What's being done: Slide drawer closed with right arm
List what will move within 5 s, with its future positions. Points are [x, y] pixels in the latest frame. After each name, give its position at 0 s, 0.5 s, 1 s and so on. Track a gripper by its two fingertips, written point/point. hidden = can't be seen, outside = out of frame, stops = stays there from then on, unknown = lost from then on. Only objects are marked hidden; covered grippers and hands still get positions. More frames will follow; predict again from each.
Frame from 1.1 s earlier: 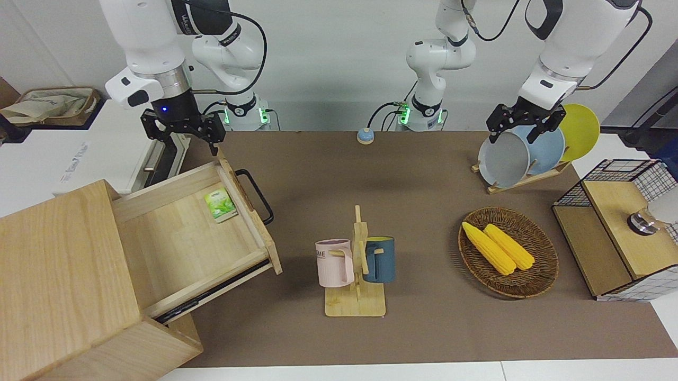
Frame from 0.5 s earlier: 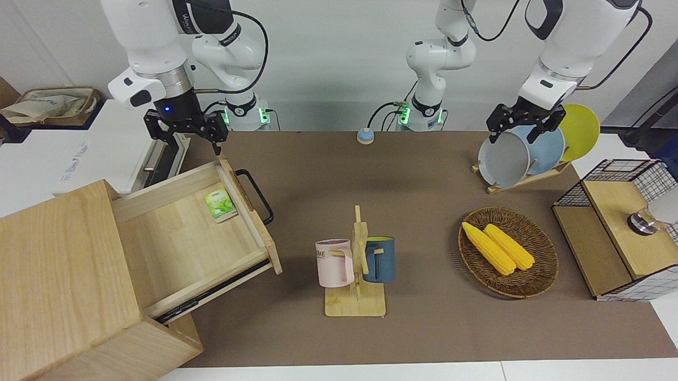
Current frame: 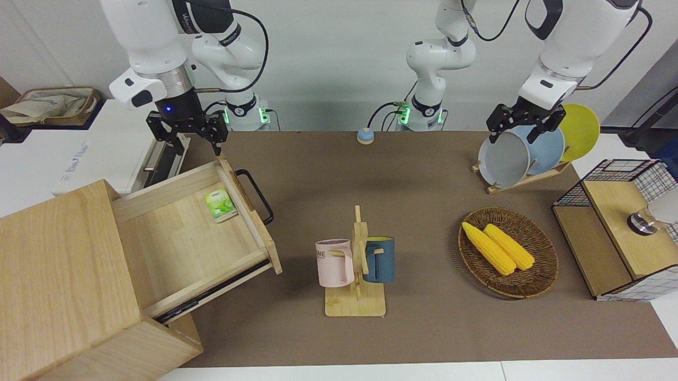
robot's right gripper: [182, 151]/[218, 152] [198, 155]/[205, 155] [202, 153]/[203, 153] [225, 135]/[225, 135] [272, 128]/[272, 128] [297, 148]/[297, 148] [301, 165]/[301, 166] [298, 179]/[298, 180] [283, 192]/[283, 192] [274, 200]/[274, 200] [261, 207]/[261, 207]

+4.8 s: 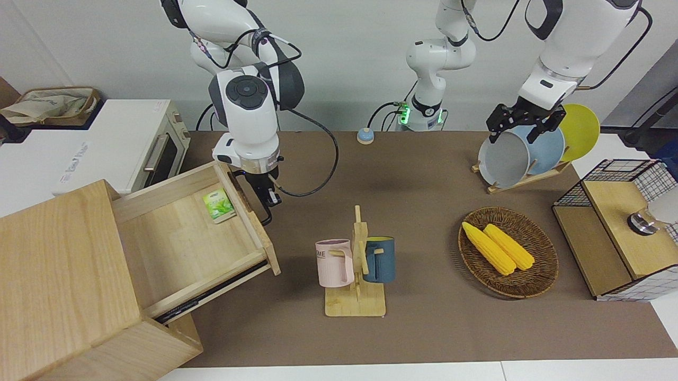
wooden drawer with black handle: [189, 236] [176, 243] [154, 254] [132, 265] [112, 275] [100, 281] [90, 287] stops
small green packet: [218, 205] [203, 212] [180, 223] [156, 233] [139, 241] hidden hidden hidden hidden hidden hidden
robot's right gripper: [267, 204]/[267, 204] [251, 213]/[251, 214] [231, 224]/[232, 224] [214, 231]/[214, 231] [197, 240]/[197, 241] [184, 247]/[184, 247] [175, 247]/[175, 247] [175, 247]/[175, 247] [207, 238]/[207, 238] [233, 193]/[234, 194] [231, 161]/[231, 161]

